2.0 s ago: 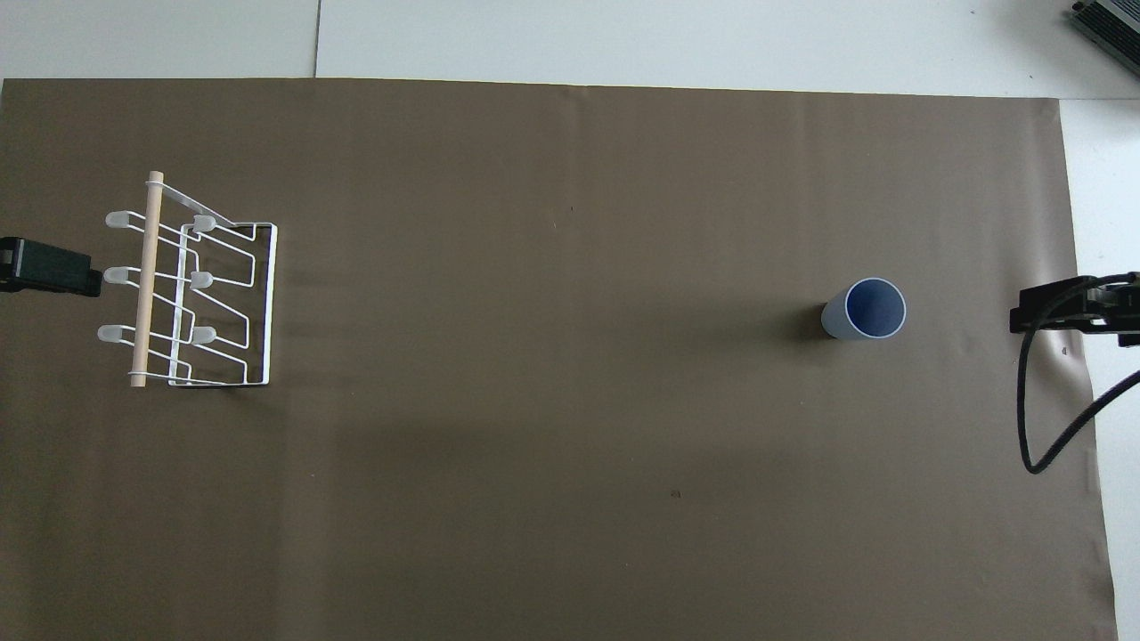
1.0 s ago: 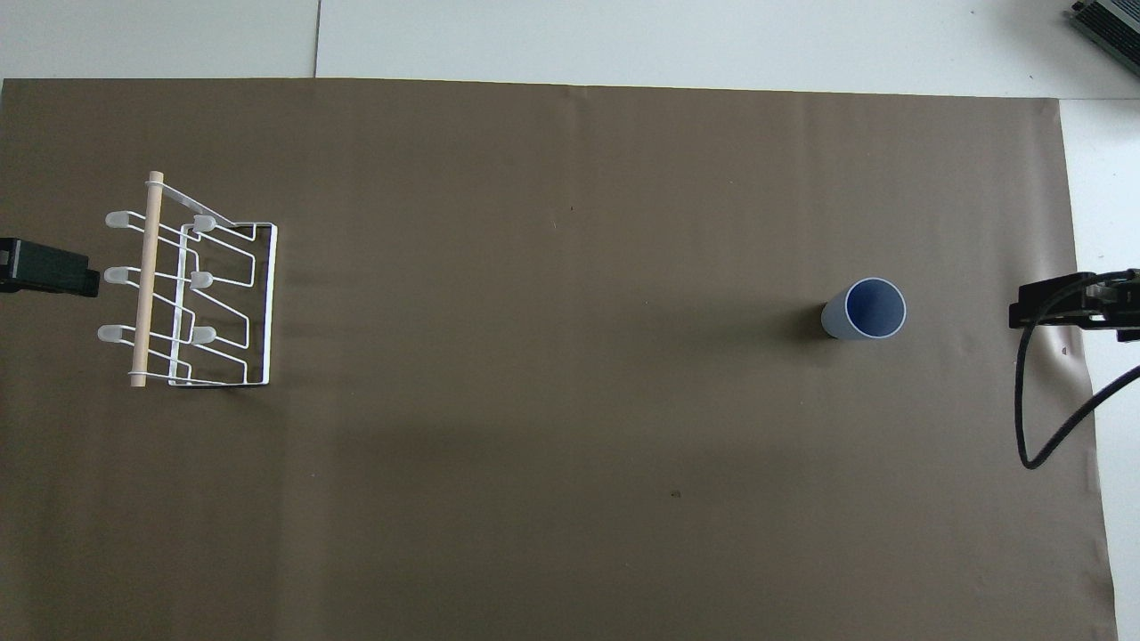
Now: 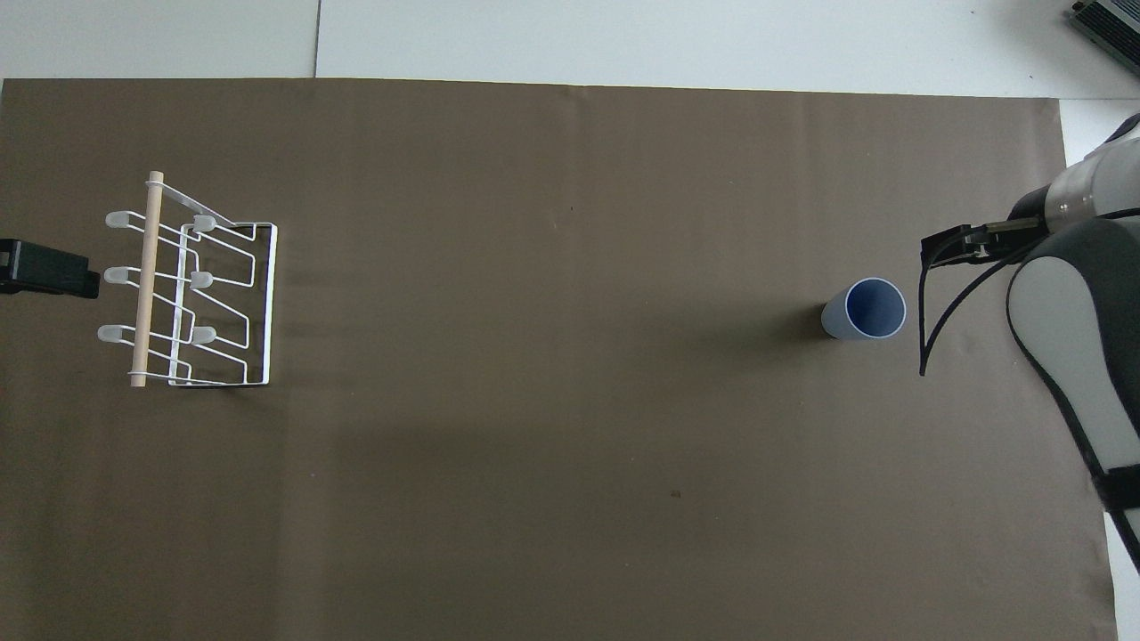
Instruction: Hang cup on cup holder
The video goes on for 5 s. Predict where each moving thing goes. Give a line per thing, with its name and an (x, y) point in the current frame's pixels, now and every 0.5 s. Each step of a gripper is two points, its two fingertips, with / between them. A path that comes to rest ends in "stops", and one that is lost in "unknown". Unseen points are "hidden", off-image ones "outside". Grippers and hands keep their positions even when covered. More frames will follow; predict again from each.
blue cup: (864, 310) (864, 310) (864, 310) (864, 310) (864, 310) (861, 305) (833, 287) (797, 281) (727, 271) (699, 255) (658, 235)
robot's right gripper: (1007, 255)/(927, 259) (951, 279)/(883, 293) (939, 282)/(874, 296) (936, 296)/(873, 309) (908, 304)/(888, 308) (891, 305)/(887, 306) (861, 281)/(858, 282) (796, 274)/(793, 274) (747, 271)/(746, 271) (718, 272)/(719, 270) (660, 253)/(660, 251)

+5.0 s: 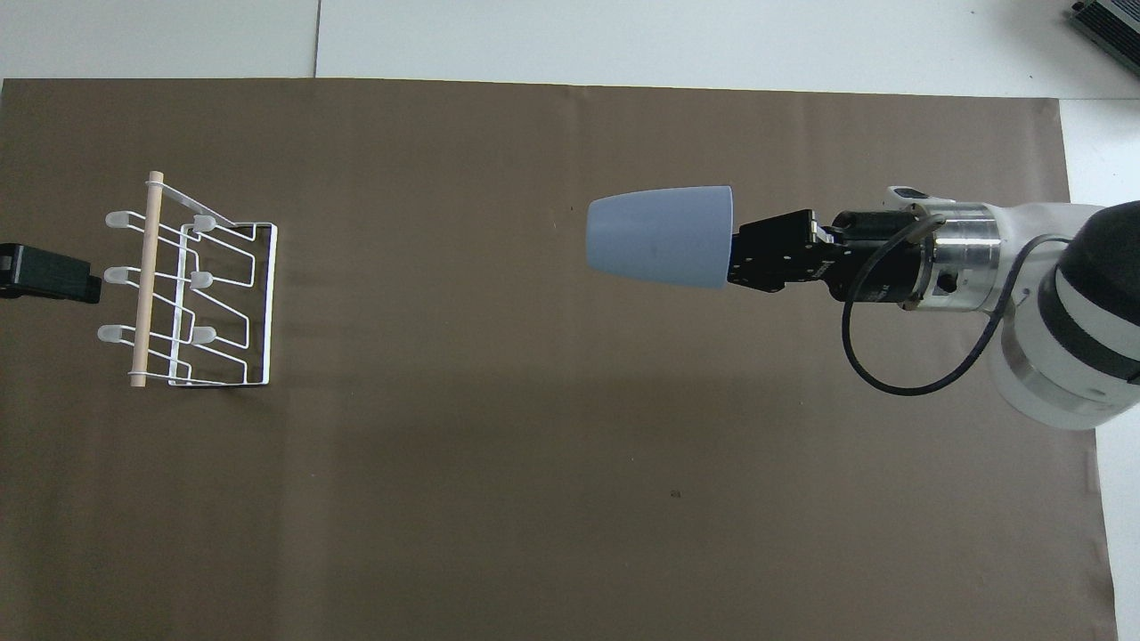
blue cup: (663, 235) (585, 242) (581, 241) (579, 242) (577, 244) (567, 247) stops
robot's left gripper: (88, 289)/outside (132, 293)/(30, 292) (221, 273)/(139, 313) (296, 202)/(248, 294) (358, 158)/(336, 276) (409, 155)/(408, 277) (468, 188)/(475, 298) (498, 213)/(509, 317) (511, 213)/(526, 316) (525, 208)/(544, 310) (528, 206)/(548, 307)
robot's right gripper: (666, 254)/(666, 252) (609, 261)/(609, 259) (608, 259)/(608, 257) (605, 261)/(605, 259) (602, 263)/(601, 261) (594, 268)/(593, 266) stops

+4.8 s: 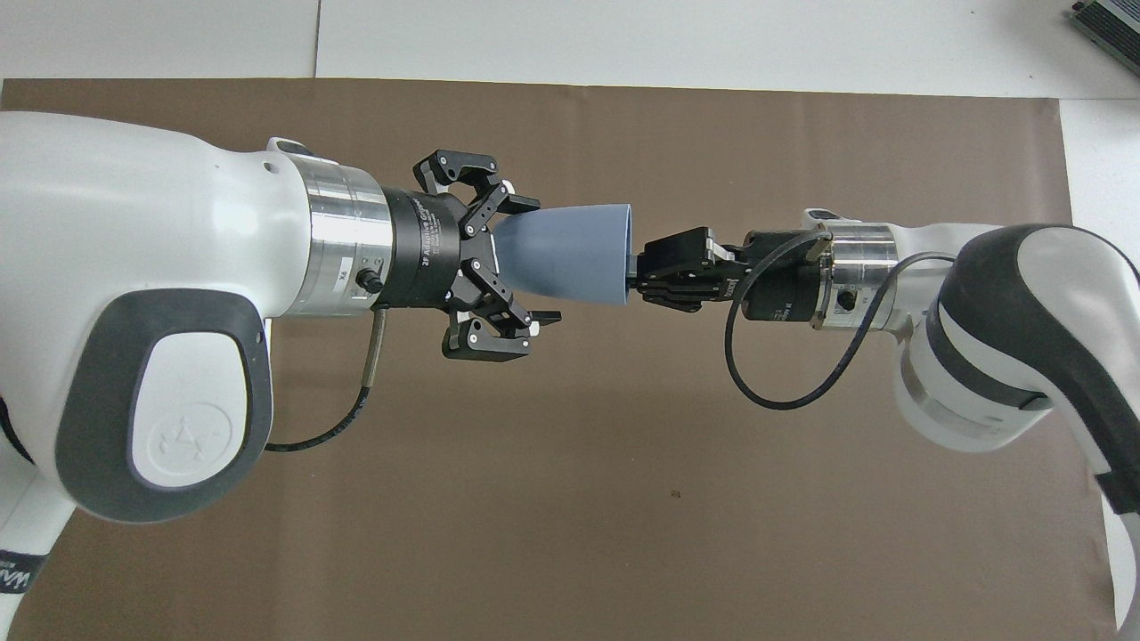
blue cup: (561, 253) (561, 253) (562, 253) (567, 254) (571, 256) (571, 255) (561, 263) (517, 265) (455, 264) (374, 256) (265, 234)
robot's left gripper: (526, 205)/(546, 306) (534, 209)/(555, 308) (536, 215)/(555, 296) (536, 215)/(555, 296) (543, 222)/(561, 300) (541, 221)/(559, 299) (523, 229)/(538, 308) (467, 223)/(477, 304) (395, 220)/(396, 300) (282, 198)/(271, 276) (154, 151)/(133, 227)
robot's right gripper: (592, 272)/(591, 270) (592, 273)/(591, 270) (593, 271)/(593, 269) (594, 271)/(593, 269) (594, 284)/(590, 261) (620, 306)/(604, 272) (654, 296)/(633, 267) (722, 277)/(695, 255) (805, 267)/(755, 264) (865, 252)/(791, 267) (959, 228)/(873, 245)

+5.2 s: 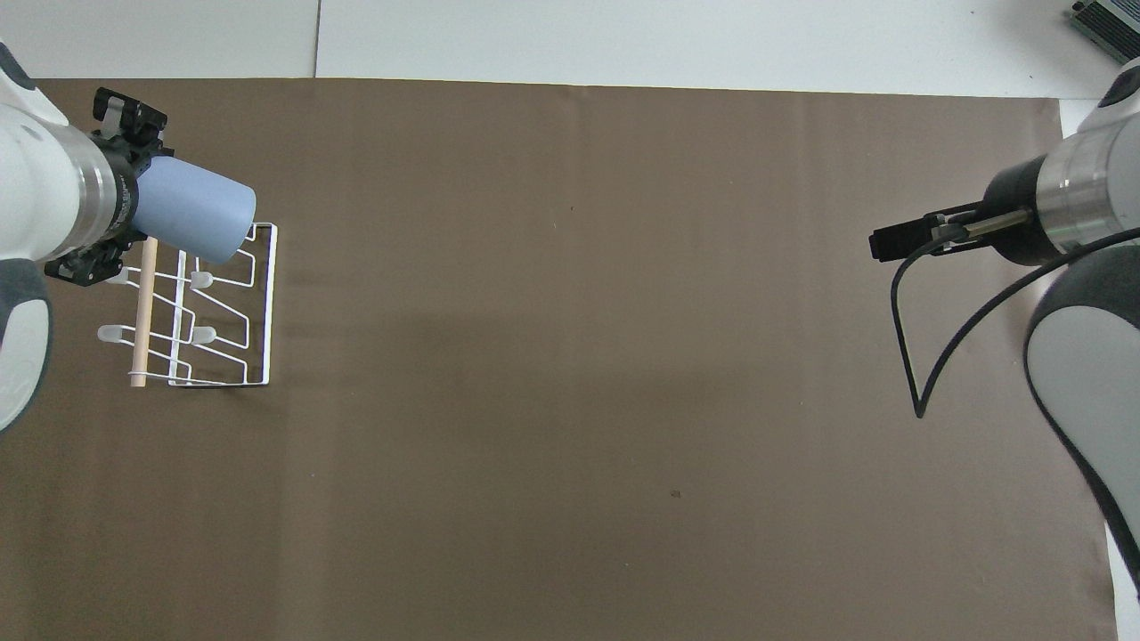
blue cup: (192, 208) (131, 177) (179, 203) (199, 206) (215, 217) (222, 224) (234, 232) stops
robot's left gripper: (145, 134)/(116, 205) (119, 132)/(68, 185) (155, 155)/(104, 201) (177, 156)/(132, 201) (201, 172)/(154, 213) (212, 181)/(165, 218) (213, 180)/(166, 218) (220, 174)/(160, 220) (220, 147)/(161, 199) (224, 135)/(168, 196) (210, 162)/(137, 218)
robot's right gripper: (1008, 236)/(916, 252) (1088, 268)/(984, 275) (1127, 283)/(1023, 278) (1133, 310)/(1032, 301) outside/(1049, 310) outside/(1053, 295) (1105, 315)/(1007, 302) (1108, 313)/(1007, 304) (1110, 318)/(1009, 309) (1112, 319)/(1011, 309) (1138, 333)/(1038, 318)

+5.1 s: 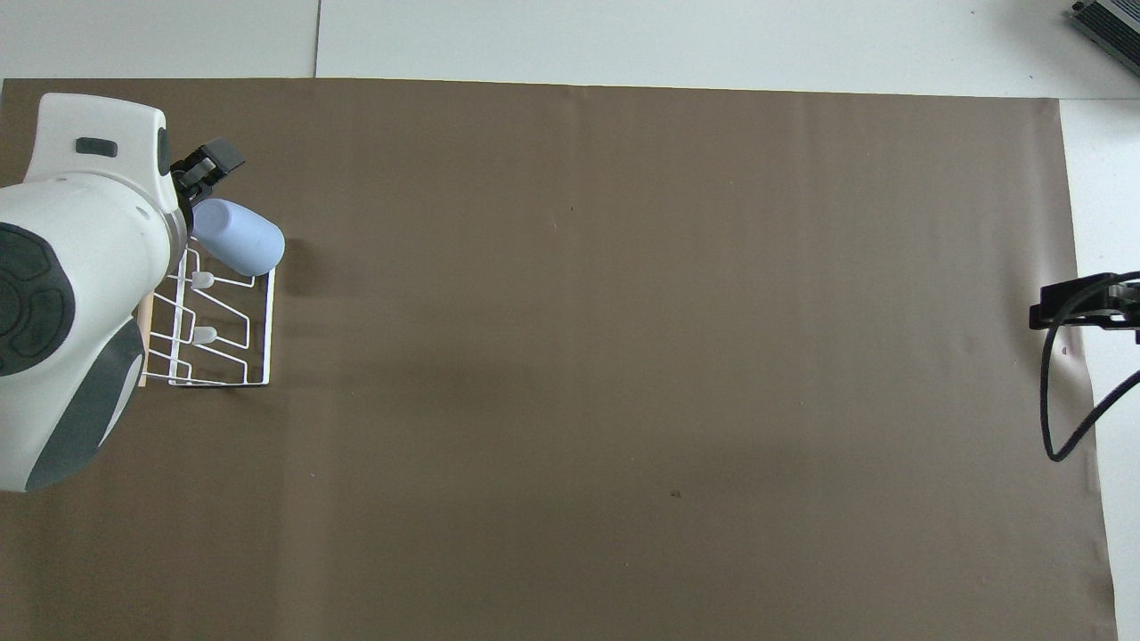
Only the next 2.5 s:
robot's left gripper: (212, 172)/(133, 223) (207, 217)/(108, 245) (176, 253)/(72, 266) (111, 300)/(4, 302) (67, 310)/outside (76, 308)/outside

